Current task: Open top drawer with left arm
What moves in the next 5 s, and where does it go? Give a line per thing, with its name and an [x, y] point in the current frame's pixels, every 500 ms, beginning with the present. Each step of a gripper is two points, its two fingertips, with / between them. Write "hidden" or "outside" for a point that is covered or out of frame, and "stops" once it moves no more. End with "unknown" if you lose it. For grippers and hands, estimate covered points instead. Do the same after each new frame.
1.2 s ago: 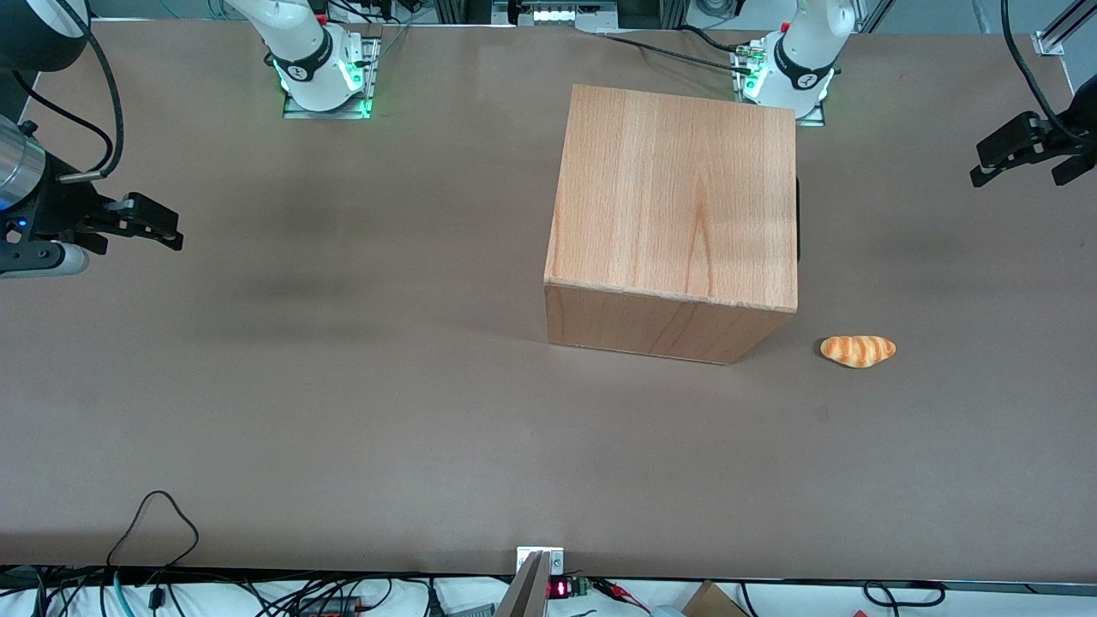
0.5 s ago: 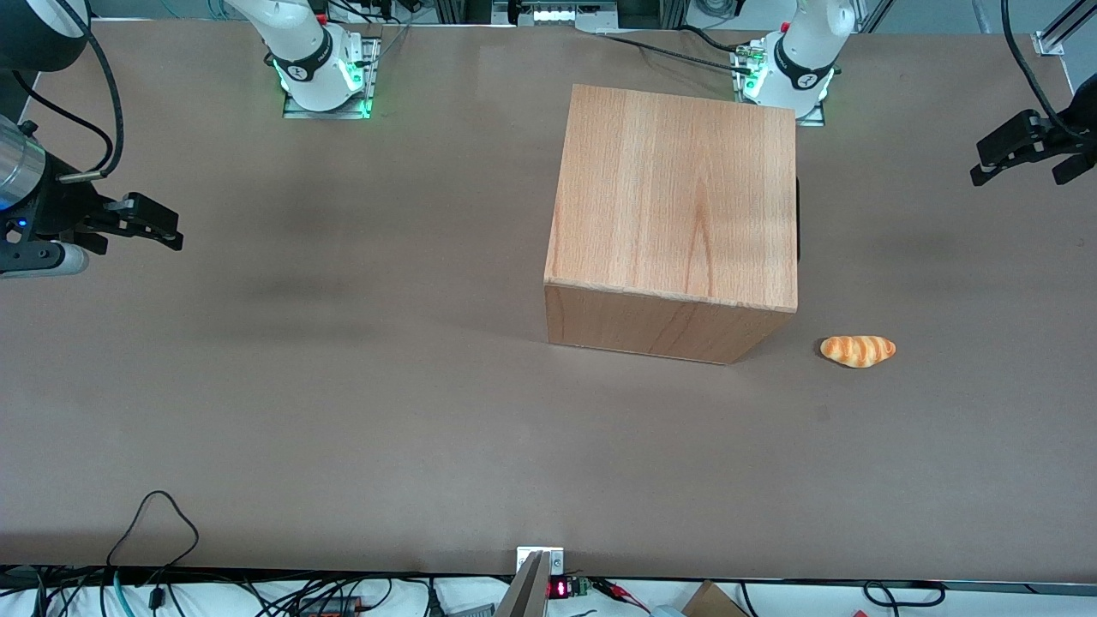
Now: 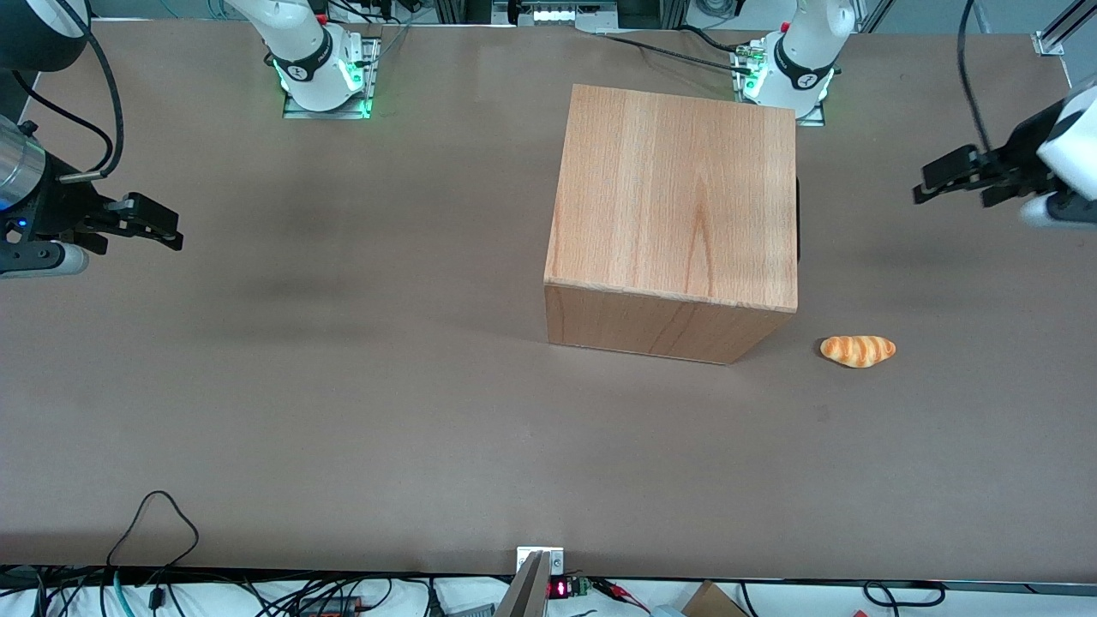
wooden top drawer with black handle: [703, 230] [703, 230] [703, 230] [703, 230] [703, 230] [703, 230] [703, 230] [704, 230] [710, 230] [731, 231] [762, 233]
right gripper: [914, 197]/[922, 171] [863, 217]/[870, 196] [818, 235]/[824, 218] [806, 235]/[813, 219] [799, 234]/[805, 218] [795, 233]/[800, 218] [793, 233]/[797, 219] [793, 233]/[796, 221] [797, 234]/[799, 222] [817, 237]/[819, 225] [850, 240]/[852, 228]

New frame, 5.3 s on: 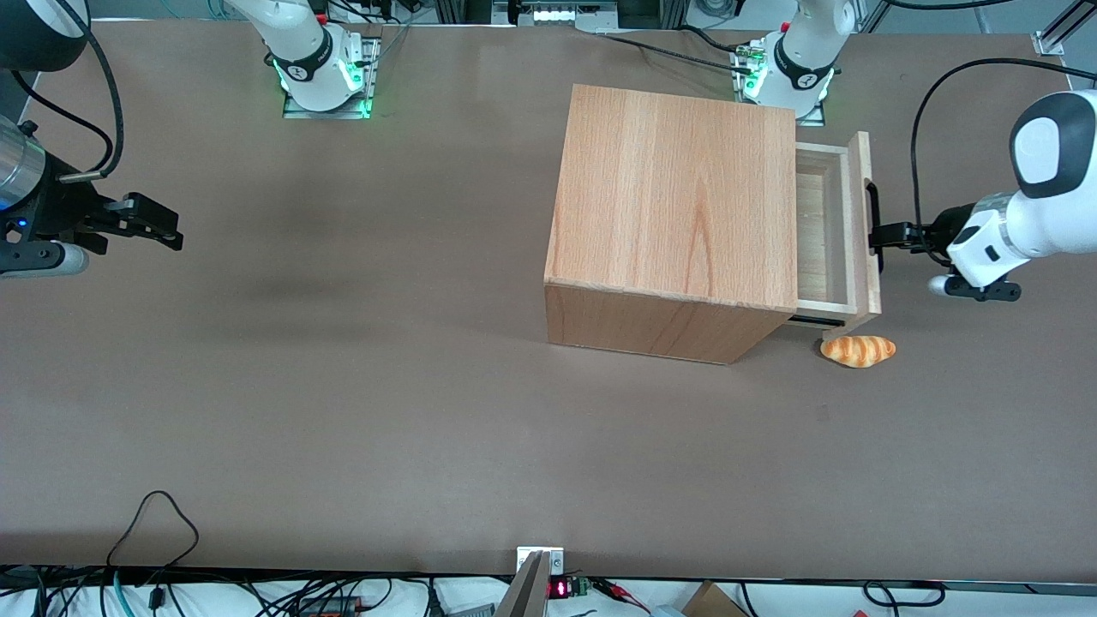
wooden top drawer with black handle: [780, 235] [809, 236] [826, 238] [841, 239] stops
right gripper: [869, 242]/[871, 230] [898, 240]/[900, 228] [917, 240]/[919, 230] [934, 241]/[936, 231] [956, 246]/[960, 234] [979, 249]/[987, 232] [988, 236]/[996, 213] [978, 215]/[986, 187] [959, 192]/[966, 160] stops

